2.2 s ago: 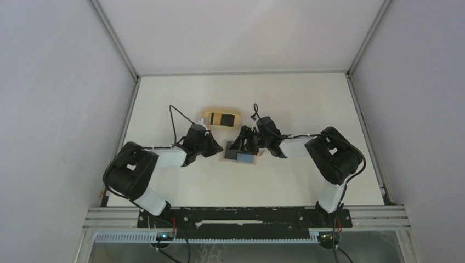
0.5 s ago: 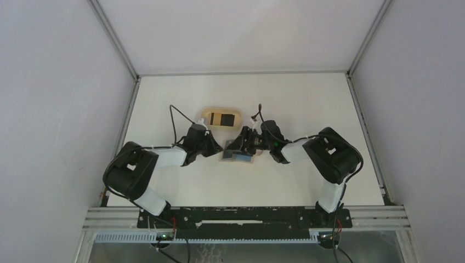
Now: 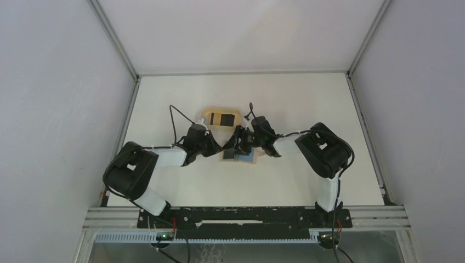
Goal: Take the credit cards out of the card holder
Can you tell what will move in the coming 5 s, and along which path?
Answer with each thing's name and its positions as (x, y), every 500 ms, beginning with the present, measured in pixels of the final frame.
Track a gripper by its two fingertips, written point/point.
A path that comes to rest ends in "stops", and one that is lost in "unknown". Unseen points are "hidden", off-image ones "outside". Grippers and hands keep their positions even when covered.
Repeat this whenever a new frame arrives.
black credit card: (230, 150) (232, 150) (243, 148) (251, 140) (227, 106) (222, 113) (229, 115) (230, 120) stops
robot's right gripper: (222, 148)/(229, 152) (226, 147)/(233, 151) (237, 150)/(239, 150) (255, 148)/(255, 148) (223, 109)/(223, 109) (221, 117)/(221, 117) (230, 117)/(230, 117) (226, 117)/(235, 120) (206, 101)/(220, 103) (204, 121)/(219, 123) (208, 118)/(223, 120)

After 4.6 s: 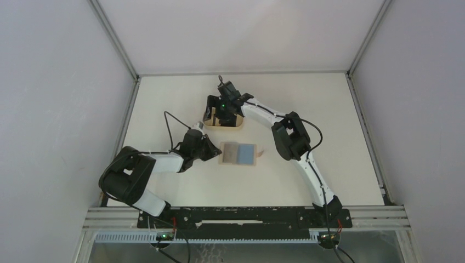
tan card holder with blue sleeves: (238, 153) (238, 153) (238, 153) (236, 156) (234, 158) (232, 160) (232, 159) (233, 158) (234, 158) (234, 162) (233, 167)
robot's right gripper: (205, 120)/(220, 122) (210, 118)/(225, 119) (211, 120)/(227, 120) (204, 123)/(220, 123) (220, 104)/(235, 105) (221, 154)/(238, 149) (213, 151)/(230, 145) (215, 152)/(232, 147) (219, 156)/(236, 150) (223, 158)/(241, 153) (224, 160)/(242, 154)

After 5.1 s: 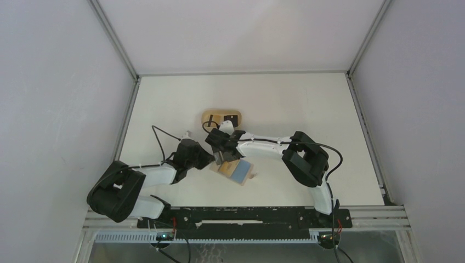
tan card holder with blue sleeves: (233, 168) (236, 171) (237, 172) (237, 172) (237, 172) (237, 172) (239, 173) (242, 172) stops
gold credit card: (229, 166) (232, 169) (232, 169) (230, 169) (231, 169) (232, 169) (232, 170) (235, 172) stops
robot's left gripper: (215, 157)/(215, 157) (214, 156)/(214, 156) (218, 156)/(218, 156) (219, 162)/(224, 160) (221, 164)/(225, 162) (221, 165)/(225, 163) (221, 166)/(225, 165) (225, 173)/(226, 172) (226, 174)/(226, 174) (226, 175)/(230, 171) (223, 171)/(227, 169)
robot's right gripper: (224, 160)/(242, 154) (228, 162)/(246, 156) (225, 159)/(243, 153) (236, 162)/(254, 160) (247, 174)/(264, 173) (255, 180)/(263, 179) (261, 179)/(261, 179) (265, 170)/(265, 170) (262, 165)/(262, 165) stops

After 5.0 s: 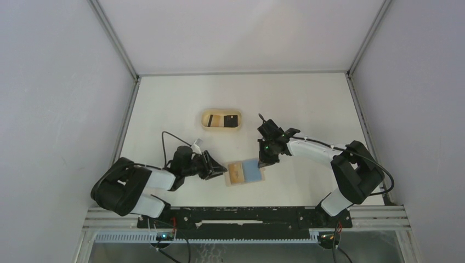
tan card holder with blue sleeves: (243, 171) (244, 171) (245, 171) (244, 170) (243, 168) (243, 166) (242, 166) (240, 166) (239, 165) stops
gold credit card: (236, 173) (237, 173) (237, 172) (236, 171) (235, 169) (235, 168) (233, 167) (230, 167) (229, 166) stops
robot's left gripper: (223, 172)/(226, 169) (226, 173)/(229, 171) (227, 172)/(227, 172) (226, 171)/(226, 171) (224, 168)/(224, 168) (223, 167)/(223, 167) (223, 167)/(223, 167) (223, 166)/(223, 166) (221, 164)/(221, 164) stops
robot's right gripper: (260, 165)/(260, 165) (260, 165)/(260, 165) (260, 165)/(260, 165) (250, 153)/(266, 153) (230, 160)/(244, 160) (230, 164)/(243, 165) (226, 163)/(238, 165) (224, 162)/(235, 165) stops

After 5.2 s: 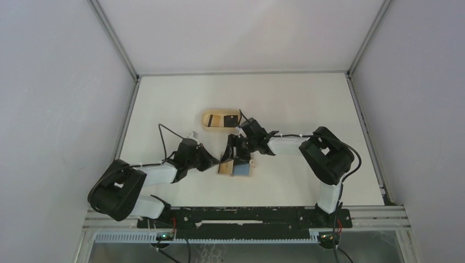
tan card holder with blue sleeves: (235, 164) (231, 165) (229, 165) (235, 160) (240, 158) stops
gold credit card: (226, 164) (222, 164) (220, 164) (226, 160) (231, 159) (233, 159) (234, 159) (234, 159) (231, 160) (230, 159) (241, 158)
robot's right gripper: (221, 162)/(231, 165) (220, 165)/(220, 165) (224, 161)/(224, 161) (229, 159)/(229, 159) (238, 157)/(238, 157) (240, 157)/(240, 157) (240, 157)/(240, 157) (238, 157)/(240, 158) (227, 158)/(230, 159) (226, 159)/(228, 159) (240, 158)/(242, 159)

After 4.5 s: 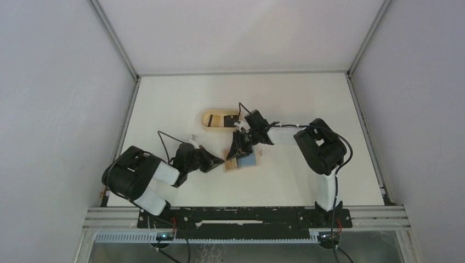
gold credit card: (230, 159) (242, 158) (236, 130) (218, 109) (210, 112) (211, 118) stops
robot's right gripper: (227, 159)/(229, 159) (241, 159)/(242, 160) (248, 145)/(248, 145) (211, 102)/(211, 102) (211, 114)/(211, 114) (210, 121)/(210, 121) (212, 118)/(223, 118) (217, 134)/(233, 129) (221, 163)/(239, 157) stops

